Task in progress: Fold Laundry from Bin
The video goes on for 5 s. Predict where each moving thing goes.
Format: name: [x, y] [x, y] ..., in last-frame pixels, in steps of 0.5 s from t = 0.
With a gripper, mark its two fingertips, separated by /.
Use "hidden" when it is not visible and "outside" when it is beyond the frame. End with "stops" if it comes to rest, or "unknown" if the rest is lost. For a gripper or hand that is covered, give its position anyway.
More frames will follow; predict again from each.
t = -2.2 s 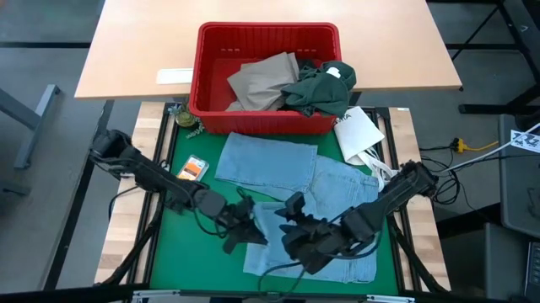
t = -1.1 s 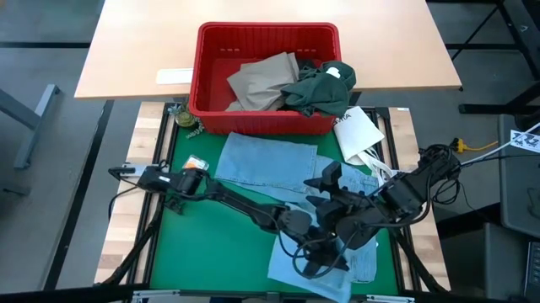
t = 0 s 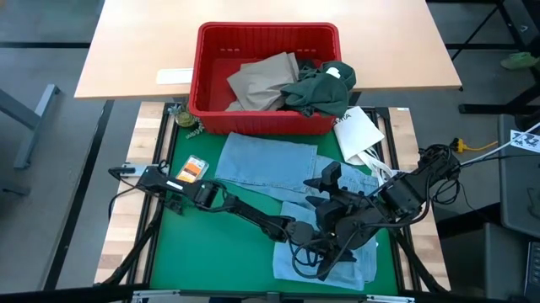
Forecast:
left gripper: [357, 259]/[356, 261] [359, 261]/[359, 263] [360, 255]/[359, 264] [349, 242]/[346, 252] [334, 232]/[329, 243] [310, 226]/[306, 237] [280, 206]/[278, 216] [250, 200]/[250, 208] [248, 210]/[247, 217] stops
right gripper: [304, 182]/[305, 198] [304, 182]/[305, 198] [304, 183]/[306, 200] [322, 200]/[324, 217] [339, 213]/[338, 231] [346, 210]/[344, 226] [356, 207]/[352, 222] [365, 221]/[359, 234] [371, 236]/[364, 247] [371, 238]/[365, 249] [371, 240]/[365, 250]

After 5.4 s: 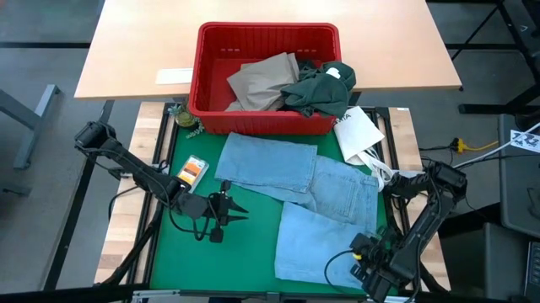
left gripper: [249, 212]/[248, 219] [249, 213]/[248, 220] [249, 214]/[248, 221] [249, 215]/[248, 221] [267, 215]/[266, 222] [286, 215]/[284, 222] [298, 210]/[298, 215] [293, 209]/[293, 212] [292, 210]/[292, 215] [290, 219]/[289, 224] [290, 218]/[290, 223]
right gripper: [370, 242]/[365, 251] [373, 242]/[368, 250] [375, 242]/[372, 249] [377, 242]/[375, 247] [376, 241]/[372, 247] [375, 240]/[370, 247] [370, 238]/[365, 245] [364, 240]/[359, 247] [366, 240]/[362, 247] [365, 234]/[361, 241] [362, 234]/[358, 242]

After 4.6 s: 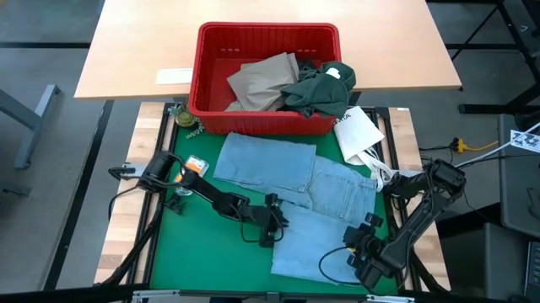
left gripper: [289, 221]/[289, 226] [291, 217]/[290, 222] [292, 213]/[292, 217] [292, 217]/[292, 221] [290, 232]/[289, 237] [288, 248]/[287, 253] [285, 253]/[284, 258] [284, 255]/[282, 260] [281, 263]/[279, 268] [279, 265]/[277, 269] [279, 261]/[278, 264]
right gripper: [364, 232]/[360, 240] [361, 235]/[357, 242] [358, 237]/[354, 244] [355, 241]/[350, 249] [351, 249]/[346, 256] [347, 257]/[342, 263] [343, 260]/[338, 266] [345, 262]/[340, 268] [349, 265]/[344, 271] [352, 269]/[347, 275] [354, 273]/[348, 279]

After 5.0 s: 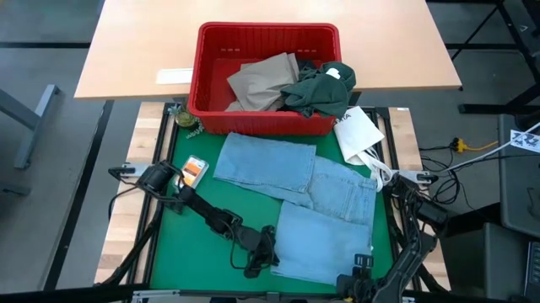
left gripper: [279, 261]/[278, 264] [284, 241]/[283, 245] [288, 221]/[288, 225] [288, 206]/[287, 209] [271, 184]/[270, 189] [244, 154]/[244, 160] [228, 137]/[228, 146] [229, 140]/[229, 150] stops
right gripper: [354, 273]/[348, 279] [354, 259]/[349, 265] [355, 245]/[350, 251] [354, 240]/[349, 246] [344, 244]/[339, 250] [327, 237]/[322, 243] [310, 225]/[306, 230] stops

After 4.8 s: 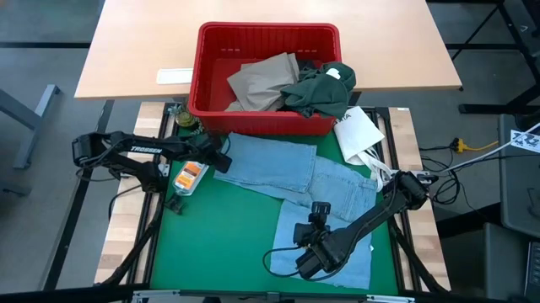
light blue jeans: [305, 207] [305, 207] [305, 207] [300, 205] [294, 202] [298, 202] [305, 206] [314, 212] [316, 216] stops
left gripper: [229, 141]/[228, 152] [229, 144]/[228, 153] [225, 149]/[225, 151] [215, 148]/[215, 151] [207, 147]/[207, 150] [229, 149]/[228, 151] [266, 157]/[265, 159] [315, 174]/[314, 177] [341, 183]/[340, 186] stops
right gripper: [310, 225]/[305, 230] [310, 225]/[305, 230] [314, 222]/[310, 227] [317, 236]/[310, 242] [317, 236]/[310, 242] [317, 236]/[310, 242] [316, 226]/[310, 233] [315, 200]/[313, 211] [318, 197]/[314, 207] [319, 196]/[313, 205] [316, 191]/[310, 199]

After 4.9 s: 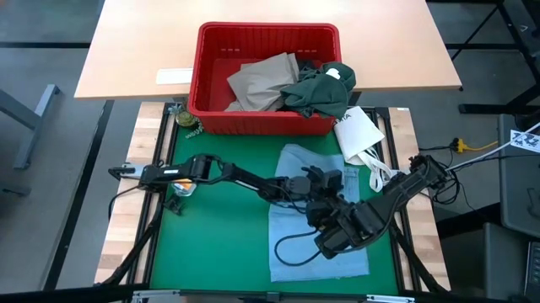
left gripper: [343, 186]/[343, 189] [344, 186]/[343, 189] [344, 183]/[346, 189] [338, 175]/[338, 185] [324, 173]/[323, 183] [291, 184]/[289, 195] [276, 193]/[275, 202] [276, 199]/[274, 206] stops
right gripper: [316, 191]/[310, 199] [316, 190]/[310, 199] [316, 192]/[310, 200] [321, 193]/[315, 204] [336, 187]/[333, 198] [349, 186]/[346, 195] [352, 193]/[347, 201] [346, 200]/[343, 208] stops

